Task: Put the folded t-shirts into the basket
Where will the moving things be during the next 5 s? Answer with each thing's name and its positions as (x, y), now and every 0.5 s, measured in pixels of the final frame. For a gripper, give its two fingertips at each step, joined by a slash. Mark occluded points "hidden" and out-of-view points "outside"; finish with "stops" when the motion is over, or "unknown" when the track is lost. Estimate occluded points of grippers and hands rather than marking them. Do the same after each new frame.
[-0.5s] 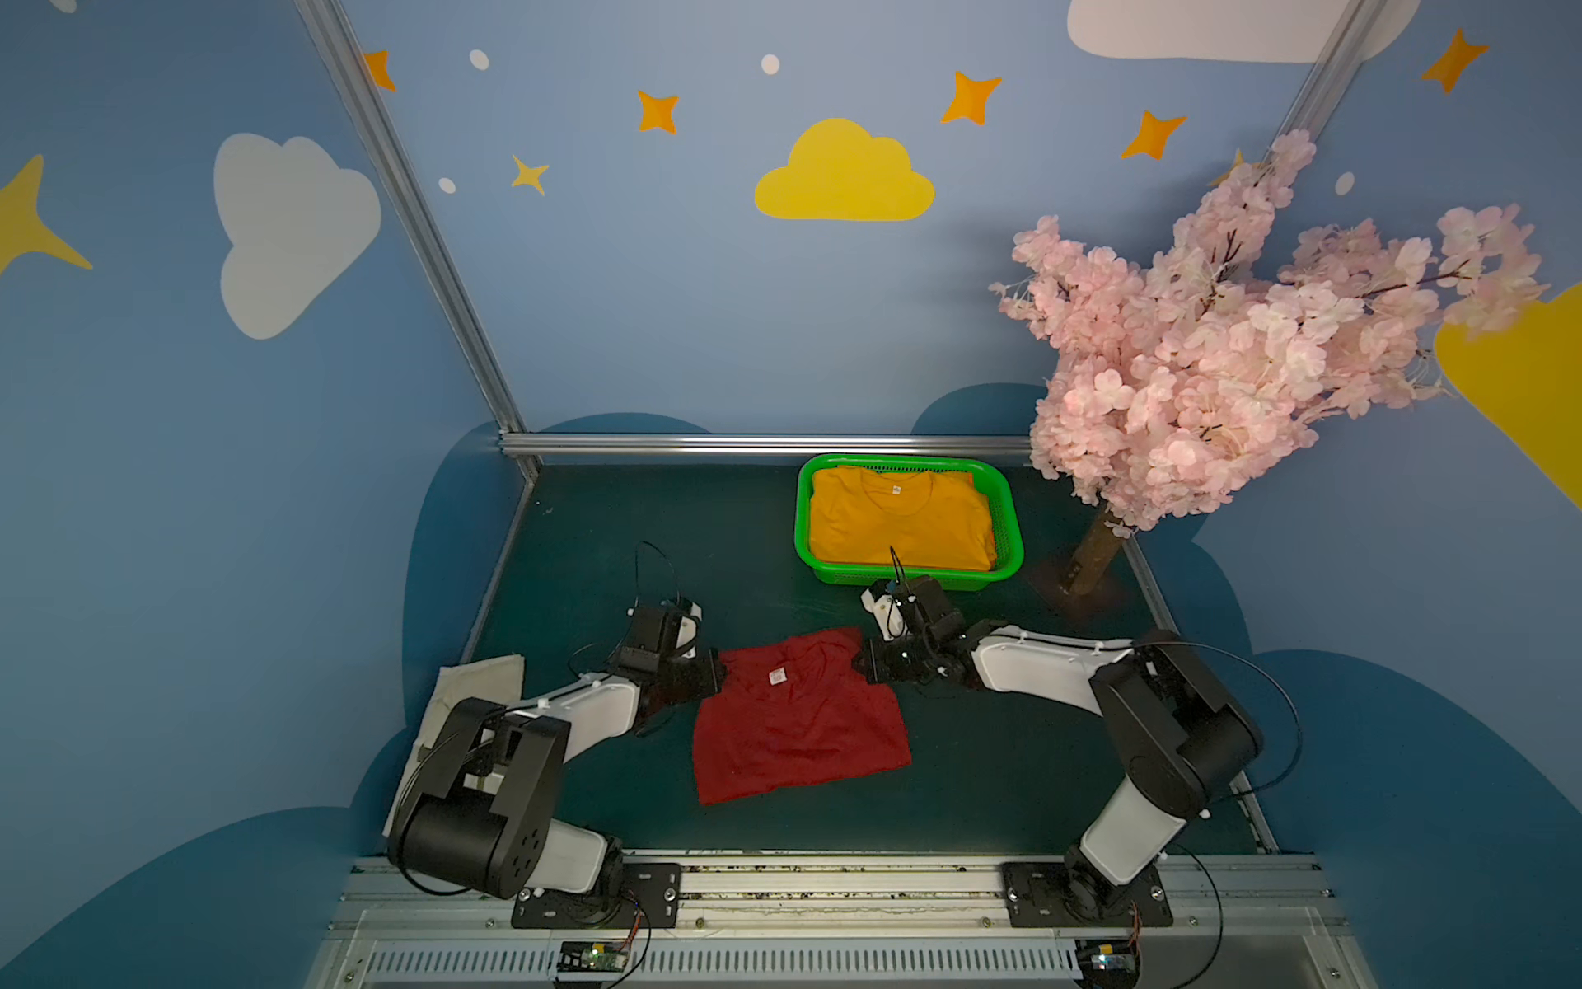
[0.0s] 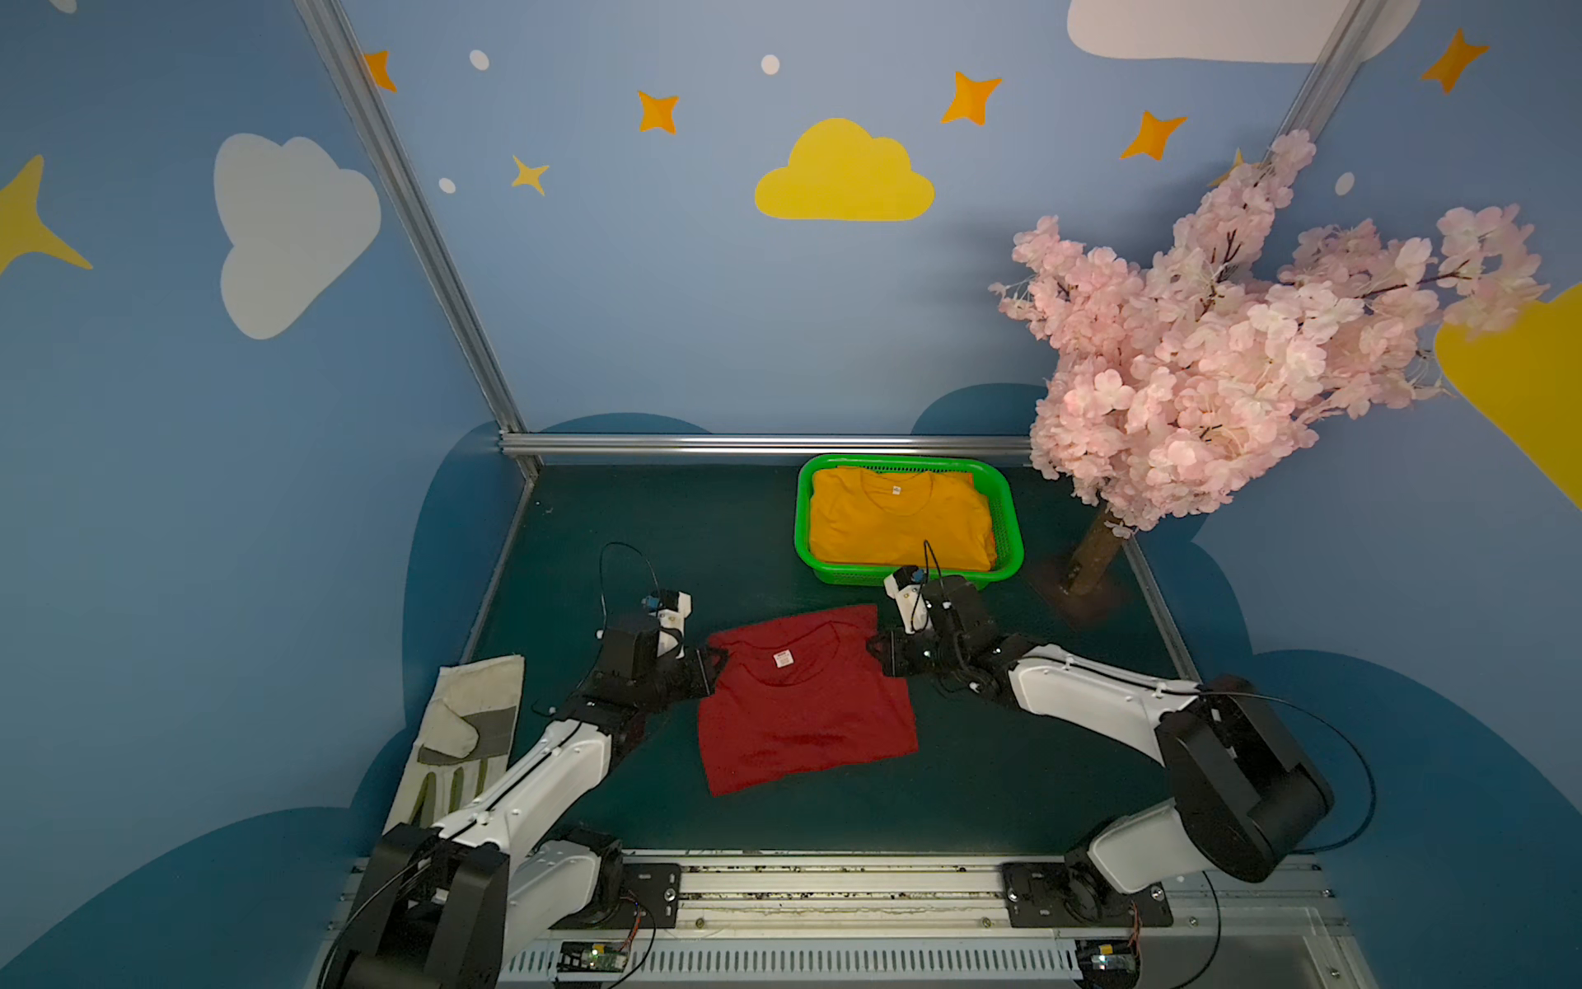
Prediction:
folded red t-shirt: (803, 700) (803, 704) (803, 709) (807, 694) (816, 656) (830, 602) (865, 520) (892, 494) (900, 502) stops
robot's left gripper: (723, 655)/(725, 654) (716, 667)/(719, 667) (719, 674)/(721, 673) (726, 672)/(728, 672) (740, 627)/(742, 627) (750, 561)/(752, 561) (799, 461)/(801, 461) (849, 436)/(851, 436) (855, 456)/(857, 456) (838, 466)/(855, 469) (814, 462)/(849, 473)
robot's right gripper: (868, 645)/(871, 645) (861, 643)/(880, 641) (846, 654)/(876, 649) (848, 658)/(850, 658) (875, 618)/(877, 618) (908, 570)/(911, 570) (948, 483)/(950, 483) (960, 455)/(962, 455) (970, 471)/(972, 471) (960, 484)/(975, 478) (959, 500)/(985, 488)

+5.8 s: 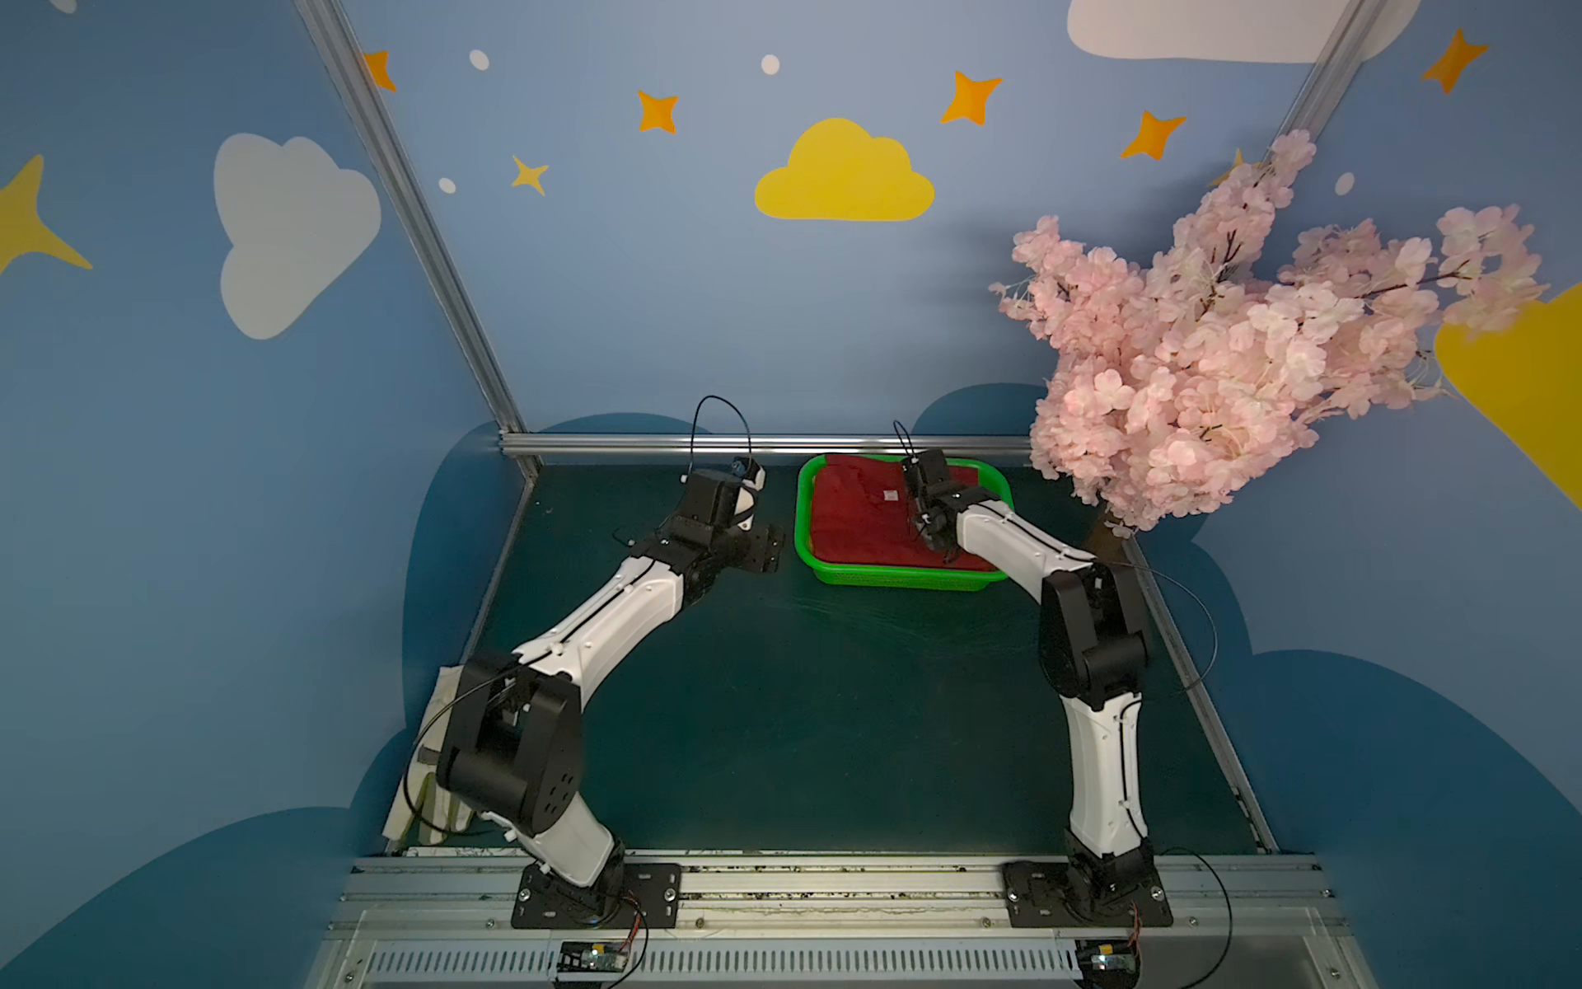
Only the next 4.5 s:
robot's left gripper: (737, 525)/(782, 536) (677, 601)/(734, 609) (619, 614)/(682, 611) (604, 614)/(666, 610) (625, 603)/(683, 607) (632, 593)/(689, 601) stops
robot's right gripper: (942, 524)/(969, 507) (900, 541)/(944, 510) (986, 603)/(1050, 585) (1062, 624)/(1132, 638) (1045, 625)/(1107, 635) (1036, 615)/(1094, 627) (1031, 602)/(1090, 612) stops

